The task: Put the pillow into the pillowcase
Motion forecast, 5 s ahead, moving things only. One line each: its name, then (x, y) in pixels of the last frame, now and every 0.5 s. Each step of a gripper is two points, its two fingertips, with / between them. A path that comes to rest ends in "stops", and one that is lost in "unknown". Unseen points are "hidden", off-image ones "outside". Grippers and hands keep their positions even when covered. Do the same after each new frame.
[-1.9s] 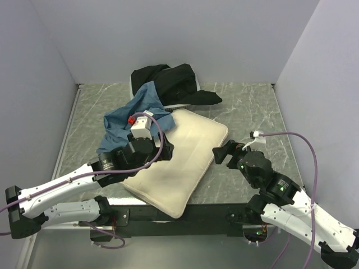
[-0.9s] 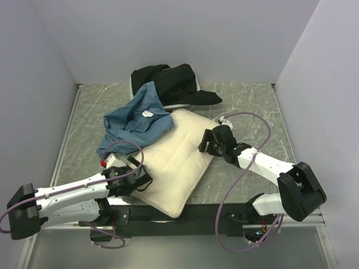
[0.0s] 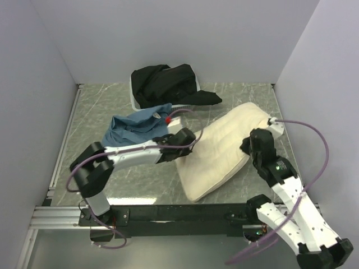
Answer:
cream pillow: (223, 149) (243, 147) stops
blue pillowcase: (138, 128) (137, 131) (142, 135) (142, 135) (142, 135) (142, 135) (143, 136) (144, 137) (144, 138) (137, 119) (132, 100)
robot's left gripper: (188, 149)/(188, 149) (178, 133)/(194, 127) (146, 124)/(163, 118) (151, 120)/(169, 118) (151, 125)/(169, 124) (151, 125)/(155, 125) (143, 111)/(159, 110) (159, 120)/(176, 121) (164, 124)/(165, 125) (117, 90)/(117, 90) (32, 63)/(32, 63)
robot's right gripper: (245, 140)/(245, 140) (238, 123)/(249, 130) (185, 129)/(196, 130) (171, 127)/(181, 129) (171, 130)/(175, 131) (173, 133)/(173, 133) (174, 130)/(174, 130) (174, 136)/(174, 136) (174, 138)/(174, 138) (182, 132)/(182, 132) (225, 75)/(225, 75)

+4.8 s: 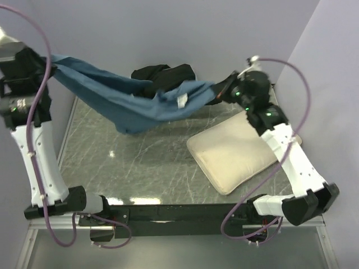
cream pillow: (243, 147) (243, 147) (243, 147) (243, 147) (243, 147) (243, 147) (243, 147) (243, 147) (239, 148) (218, 156) (212, 153)
blue pillowcase: (131, 99) (134, 102) (135, 108) (111, 112) (127, 143) (120, 147) (119, 147) (118, 147) stops
robot's left gripper: (44, 60)/(44, 60) (32, 71)/(32, 71) (44, 70)/(44, 70) (29, 70)/(29, 70) (44, 109)/(48, 92) (131, 129)/(147, 122) (159, 161)/(175, 162) (160, 161)/(167, 161) (162, 159)/(162, 159) (160, 149)/(160, 149) (159, 145)/(159, 145)
robot's right gripper: (211, 88)/(211, 88) (225, 82)/(225, 82) (219, 81)/(219, 81) (182, 141)/(182, 141) (170, 174)/(181, 172) (190, 145)/(204, 146) (196, 150)/(213, 150) (195, 157)/(212, 153) (202, 153)/(202, 153) (184, 160)/(184, 160) (178, 168)/(178, 168)

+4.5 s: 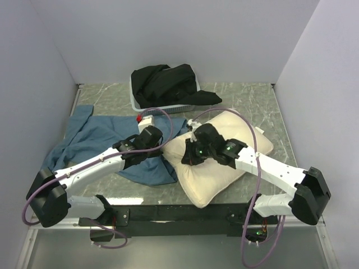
cream pillow: (217, 157) (212, 152) (208, 148) (206, 143) (207, 141) (206, 143) (206, 143) (203, 147) (193, 159) (195, 149) (195, 149)
blue pillowcase: (117, 146) (115, 146) (114, 147) (112, 147) (113, 147) (111, 150) (111, 150) (109, 150) (104, 151) stops
robot's left gripper: (160, 149)/(160, 149) (159, 145)/(159, 144) (163, 157)/(164, 157) (167, 172)/(167, 172) (169, 165)/(170, 165) (166, 155)/(167, 154) (166, 153)/(167, 153) (170, 148)/(171, 148) (177, 146)/(178, 146) (160, 170)/(175, 169) (145, 182)/(164, 183)
robot's right gripper: (182, 162)/(182, 162) (178, 168)/(178, 168) (166, 147)/(166, 147) (165, 132)/(165, 132) (164, 136)/(164, 136) (162, 126)/(175, 131) (186, 141)/(204, 142) (188, 143)/(188, 143) (182, 144)/(182, 144) (178, 144)/(178, 144) (181, 135)/(195, 138)

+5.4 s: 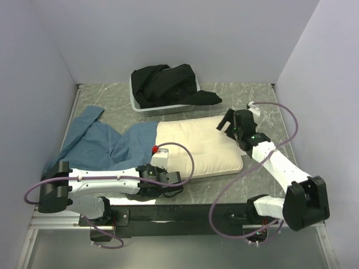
cream pillow: (195, 149) (193, 150) (190, 151) (195, 157) (183, 166) (176, 158) (182, 152) (187, 153) (187, 152) (178, 154) (180, 153)
blue pillowcase: (103, 153) (101, 153) (100, 153) (105, 156) (108, 158) (110, 148) (114, 141) (115, 141) (116, 141) (116, 139) (127, 131)
robot's left gripper: (156, 181)/(157, 181) (150, 178)/(166, 180) (142, 183)/(152, 184) (176, 168)/(176, 168) (176, 129)/(176, 129) (158, 121)/(158, 121) (156, 121)/(156, 121) (157, 122)/(157, 122) (158, 122)/(158, 122) (168, 115)/(168, 115) (142, 115)/(163, 114)
robot's right gripper: (220, 125)/(235, 134) (218, 137)/(232, 146) (215, 138)/(229, 147) (220, 144)/(221, 145) (208, 155)/(209, 155) (195, 155)/(210, 155) (192, 148)/(211, 144) (171, 170)/(187, 156) (174, 170)/(182, 161) (171, 140)/(171, 140) (174, 142)/(174, 142)

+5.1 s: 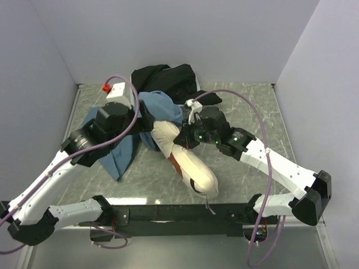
cream pillow: (181, 152) (181, 151) (182, 151) (183, 150) (184, 150) (194, 146) (194, 143) (196, 134) (196, 129) (197, 126) (197, 126)
blue pillowcase: (130, 129) (130, 128) (131, 128) (132, 127) (132, 127) (143, 120) (135, 132) (133, 136) (135, 132) (138, 129) (137, 127)
robot's left gripper: (134, 119)/(154, 117) (131, 130)/(149, 129) (156, 122)/(156, 122) (132, 124)/(146, 122) (141, 114)/(147, 114) (178, 132)/(178, 132) (174, 150)/(174, 150) (165, 137)/(165, 137) (169, 130)/(169, 130) (164, 122)/(179, 122) (151, 154)/(167, 157)
robot's right gripper: (175, 141)/(175, 141) (176, 138)/(176, 138) (178, 137)/(178, 137) (181, 136)/(181, 136) (181, 136)/(181, 136) (184, 124)/(184, 124) (185, 122)/(185, 122) (179, 104)/(194, 106) (209, 101)/(228, 105) (210, 149)/(226, 154) (205, 151)/(218, 159)

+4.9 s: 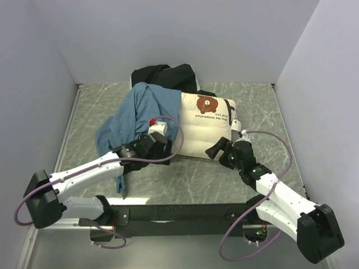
cream pillow: (197, 126) (197, 126) (202, 121) (190, 136) (189, 146) (189, 142) (184, 134) (182, 130) (182, 131) (183, 132) (189, 145)
blue pillowcase: (137, 127) (137, 127) (140, 130) (136, 127) (137, 139) (132, 131) (131, 138) (127, 134) (127, 137) (128, 138) (135, 157)
robot's left gripper: (152, 152)/(169, 155) (158, 154)/(159, 154) (181, 153)/(181, 153) (187, 133)/(187, 133) (189, 132)/(189, 132) (196, 117)/(197, 117) (187, 112)/(202, 113) (156, 160)/(168, 162) (147, 165)/(164, 163) (163, 152)/(163, 152) (190, 121)/(190, 121)
robot's right gripper: (206, 151)/(219, 158) (200, 151)/(209, 161) (210, 148)/(210, 148) (200, 142)/(200, 142) (193, 148)/(193, 148) (189, 134)/(189, 134) (199, 130)/(199, 130) (196, 126)/(196, 126) (198, 127)/(198, 127) (198, 128)/(198, 128) (184, 134)/(184, 134)

